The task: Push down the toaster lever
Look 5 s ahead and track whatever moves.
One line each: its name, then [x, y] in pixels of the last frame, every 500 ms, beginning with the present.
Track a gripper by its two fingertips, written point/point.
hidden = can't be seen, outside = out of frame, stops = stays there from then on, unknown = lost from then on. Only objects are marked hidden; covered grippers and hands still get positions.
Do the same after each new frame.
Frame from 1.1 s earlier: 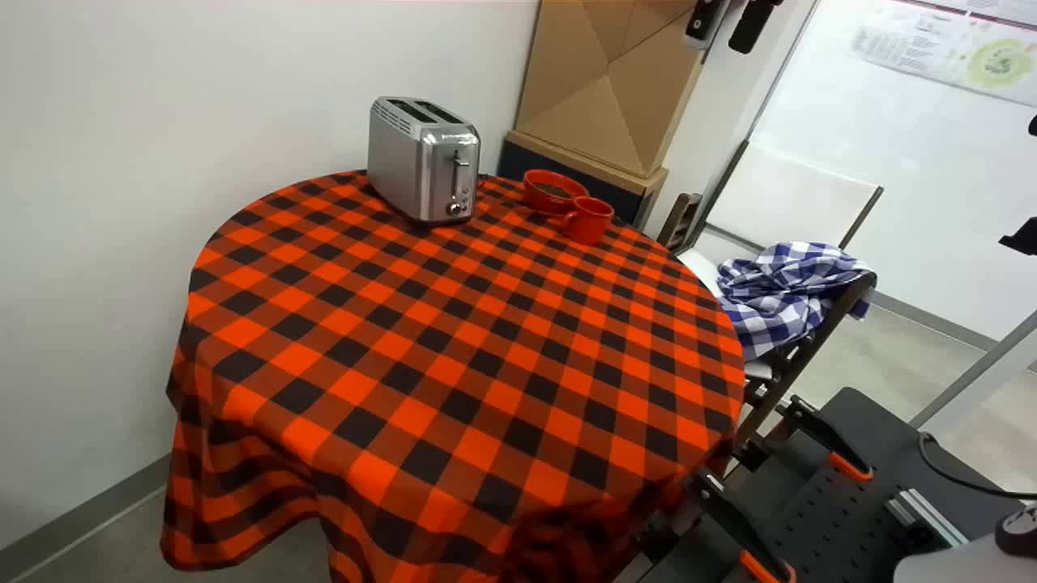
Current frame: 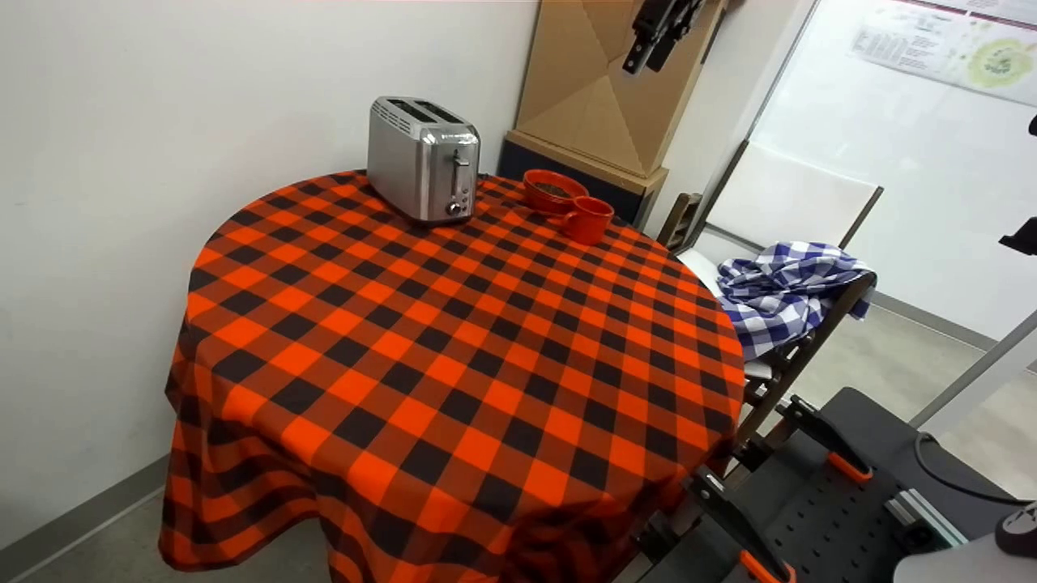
gripper: [651, 68]/[627, 76] [583, 90]/[556, 100] [541, 104]/[512, 112] [514, 131]/[488, 133] [474, 121]/[469, 121] [462, 137]/[462, 137] [470, 163]/[470, 163] [473, 170]/[473, 170] [477, 162]/[476, 162] [475, 153]/[474, 153] [461, 154]/[461, 154]

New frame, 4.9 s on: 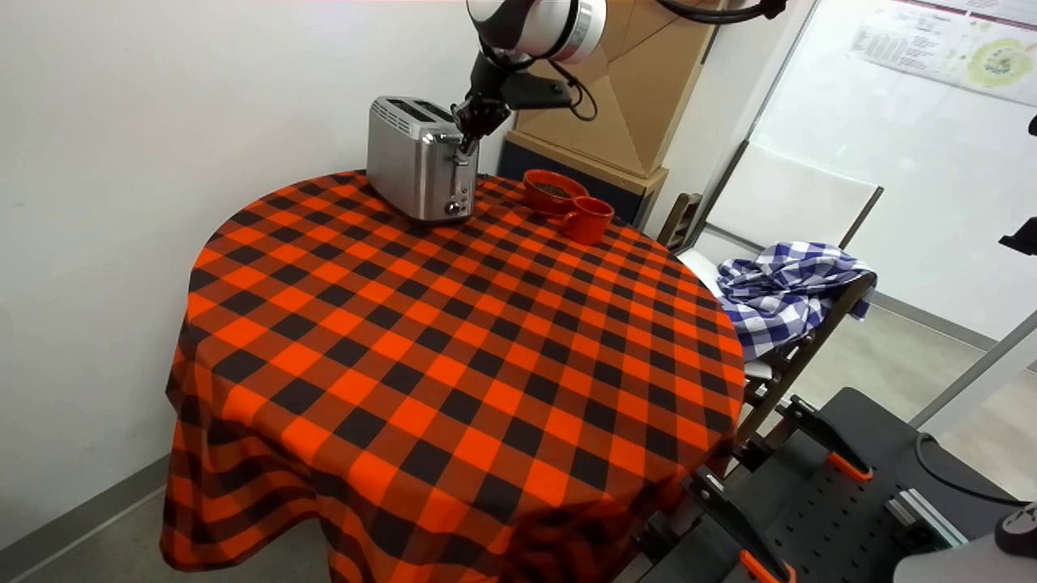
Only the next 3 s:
toaster lever: [462, 160] [459, 168] [456, 188] stops
gripper: [465, 154]/[464, 154] [459, 163]/[459, 163] [457, 185]/[457, 185] [457, 193]/[457, 193] [474, 192]/[459, 194] [490, 169]/[458, 163] [571, 155]/[541, 164]

